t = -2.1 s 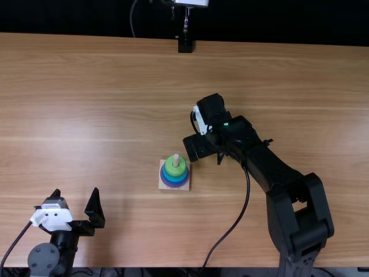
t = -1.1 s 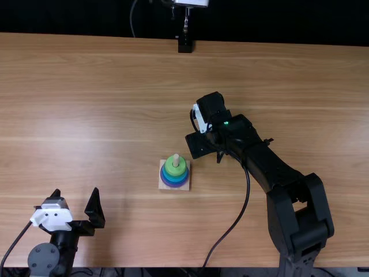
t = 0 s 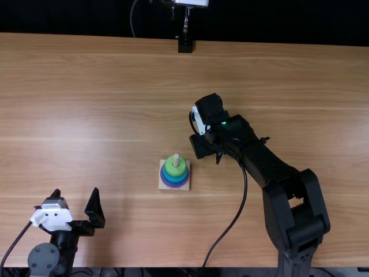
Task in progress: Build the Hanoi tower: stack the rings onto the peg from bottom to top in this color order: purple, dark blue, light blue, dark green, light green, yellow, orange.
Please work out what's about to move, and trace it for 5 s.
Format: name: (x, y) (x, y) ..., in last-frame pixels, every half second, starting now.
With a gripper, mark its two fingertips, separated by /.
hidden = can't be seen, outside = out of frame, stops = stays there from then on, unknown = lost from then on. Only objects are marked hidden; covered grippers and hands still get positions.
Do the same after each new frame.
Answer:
robot's right gripper: (194, 147)/(208, 141) (193, 146)/(209, 139) (191, 141)/(207, 132) (177, 150)/(193, 138) (171, 159)/(187, 145) (167, 163)/(183, 148) (167, 163)/(183, 148) (168, 165)/(183, 150) (168, 164)/(183, 150) (167, 163)/(182, 149) (170, 160)/(186, 147)

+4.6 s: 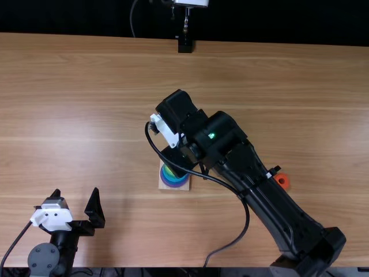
robot's right gripper: (168, 162)/(183, 148) (170, 161)/(186, 148) (171, 164)/(186, 150) (170, 163)/(186, 150) (170, 161)/(185, 148) (169, 162)/(185, 148) (168, 163)/(184, 150) (165, 165)/(187, 145) (151, 121)/(180, 101) (219, 100)/(254, 86) (267, 131)/(304, 128)

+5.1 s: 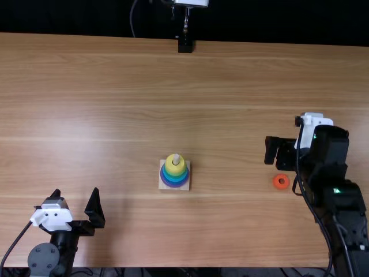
robot's right gripper: (267, 137)/(304, 138) (277, 147)/(313, 150) (274, 158)/(309, 157) (267, 170)/(300, 169) (259, 172)/(291, 170) (257, 174)/(289, 172) (256, 178)/(288, 176) (259, 183)/(286, 181) (262, 184)/(286, 182) (258, 185)/(282, 183) (254, 186)/(278, 183)

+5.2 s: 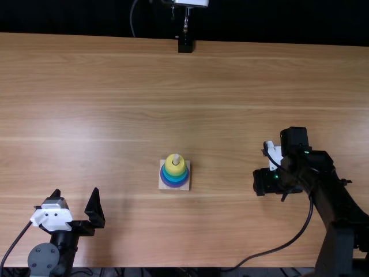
robot's right gripper: (254, 186)/(278, 183) (252, 186)/(277, 183) (253, 182)/(276, 179) (255, 180)/(269, 178) (249, 175)/(263, 172) (229, 166)/(243, 160) (210, 156)/(224, 146) (181, 152)/(194, 140) (168, 158)/(180, 145) stops

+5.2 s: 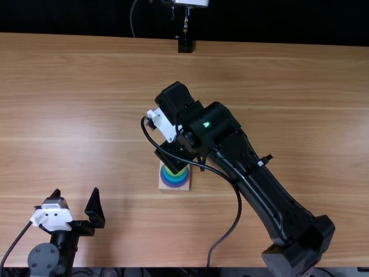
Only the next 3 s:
robot's right gripper: (163, 161)/(180, 144) (155, 145)/(180, 124) (237, 91)/(275, 83) (270, 153)/(309, 151) (272, 183)/(311, 182) (271, 187)/(310, 186) (272, 187)/(312, 187)

